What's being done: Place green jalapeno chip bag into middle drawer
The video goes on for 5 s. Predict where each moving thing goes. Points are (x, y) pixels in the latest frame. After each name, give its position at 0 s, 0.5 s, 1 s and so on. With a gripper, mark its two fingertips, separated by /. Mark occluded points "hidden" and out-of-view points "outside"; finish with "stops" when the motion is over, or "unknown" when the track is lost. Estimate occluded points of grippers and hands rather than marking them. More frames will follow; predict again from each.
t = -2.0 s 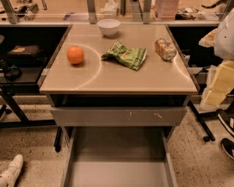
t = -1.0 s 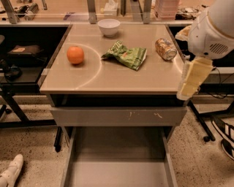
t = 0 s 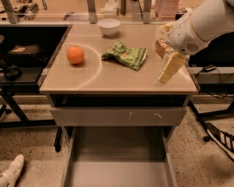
robot gripper with yellow fingers: (159, 84)/(157, 30) (152, 81)/(153, 31) (146, 79)/(148, 33) (139, 76)/(144, 35) (134, 73)/(140, 38) (125, 72)/(134, 41) (118, 72)/(131, 43) (118, 66)/(127, 47) (120, 61)/(124, 50) (120, 60)/(124, 51) (121, 58)/(125, 51)

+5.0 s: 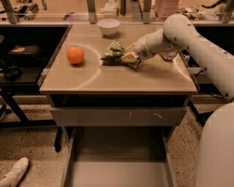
green jalapeno chip bag: (121, 55) (127, 55) (142, 58) (156, 72) (161, 99) (164, 121) (161, 129) (154, 150) (148, 160) (147, 161) (142, 161)
robot gripper with yellow fingers: (121, 58)/(125, 51) (127, 57)/(130, 49) (143, 61)/(145, 52) (159, 75)/(161, 65) (164, 102)/(165, 92) (168, 123)/(168, 113) (166, 133)/(165, 123) (157, 155)/(156, 146) (150, 164)/(149, 156) (148, 165)/(148, 157) (144, 164)/(144, 157)

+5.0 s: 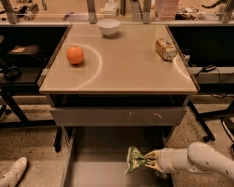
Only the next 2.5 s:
green jalapeno chip bag: (142, 161) (134, 159) (127, 159) stops
robot gripper with yellow fingers: (144, 164)/(144, 157) (137, 162)/(137, 155) (131, 161)/(131, 154) (130, 164)/(131, 153) (129, 166)/(131, 151) (128, 168)/(131, 149)

